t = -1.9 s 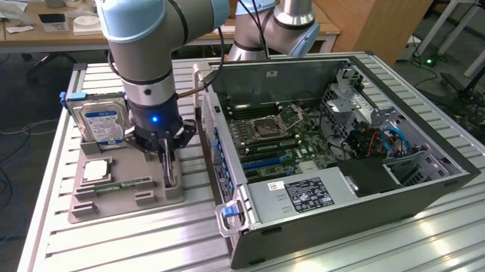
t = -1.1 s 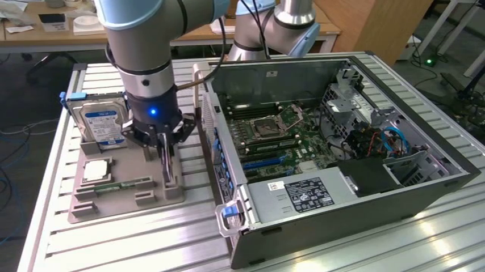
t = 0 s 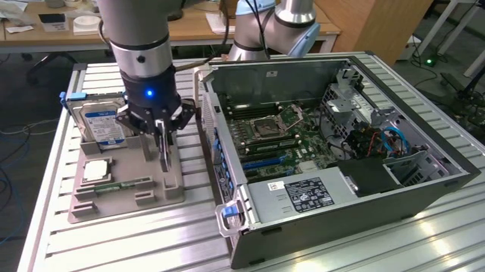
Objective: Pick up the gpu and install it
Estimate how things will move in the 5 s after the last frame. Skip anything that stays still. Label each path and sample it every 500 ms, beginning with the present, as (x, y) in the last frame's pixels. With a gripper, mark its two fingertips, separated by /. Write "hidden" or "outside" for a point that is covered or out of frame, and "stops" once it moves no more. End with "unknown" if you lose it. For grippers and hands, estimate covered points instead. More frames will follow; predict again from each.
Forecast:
graphics card: (163, 140) (161, 134) (160, 128) (159, 120) (158, 113) (157, 105) (155, 97) (154, 92) (156, 90) (158, 90) (160, 89)
gripper: (169, 143)/(160, 144) (168, 137)/(159, 138) (167, 130)/(157, 131) (166, 123)/(156, 124) (165, 116)/(155, 117) (164, 108)/(153, 109) (163, 99)/(151, 100) (162, 93)/(150, 94) (162, 93)/(150, 94) (166, 93)/(154, 94) (170, 92)/(159, 93)

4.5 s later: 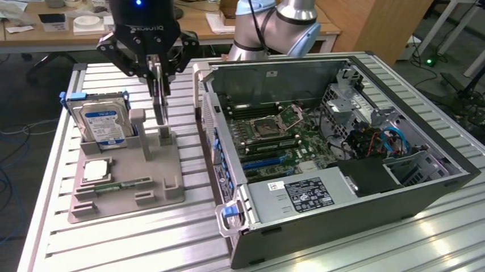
graphics card: (158, 90) (160, 89) (162, 87) (164, 86) (166, 85) (174, 84) (181, 83) (189, 82) (198, 82) (206, 81) (214, 80)
gripper: (166, 93)/(154, 94) (170, 92)/(159, 93) (172, 91)/(160, 91) (172, 88)/(160, 89) (174, 88)/(162, 89) (179, 87)/(168, 88) (187, 87)/(176, 88) (195, 86)/(184, 87) (202, 85)/(191, 86) (210, 85)/(199, 86) (218, 84)/(207, 85)

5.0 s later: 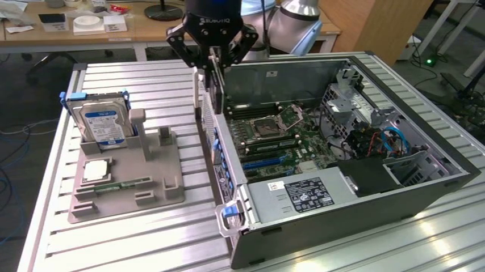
graphics card: (214, 80) (222, 79) (230, 79) (237, 78) (243, 78) (246, 78) (247, 78) (247, 78) (248, 78) (252, 77) (257, 77)
gripper: (218, 84)/(207, 85) (226, 83)/(216, 84) (234, 83)/(223, 83) (240, 82)/(230, 83) (245, 82)/(235, 83) (248, 84)/(238, 84) (249, 84)/(239, 84) (249, 84)/(239, 84) (249, 84)/(239, 84) (253, 83)/(243, 84) (259, 83)/(249, 84)

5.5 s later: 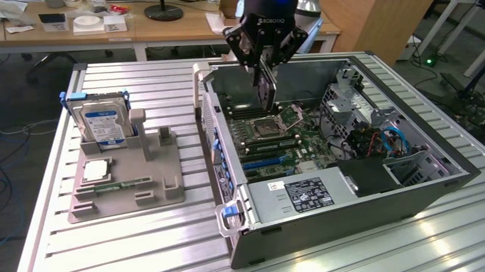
graphics card: (263, 76) (270, 76) (277, 75) (283, 75) (291, 74) (299, 73) (307, 72) (313, 71) (317, 71) stops
gripper: (263, 83)/(254, 83) (270, 82)/(261, 83) (276, 82)/(267, 82) (283, 81)/(274, 82) (292, 80)/(283, 81) (300, 80)/(291, 80) (309, 79)/(300, 80) (316, 78)/(307, 79) (321, 78)/(313, 79) stops

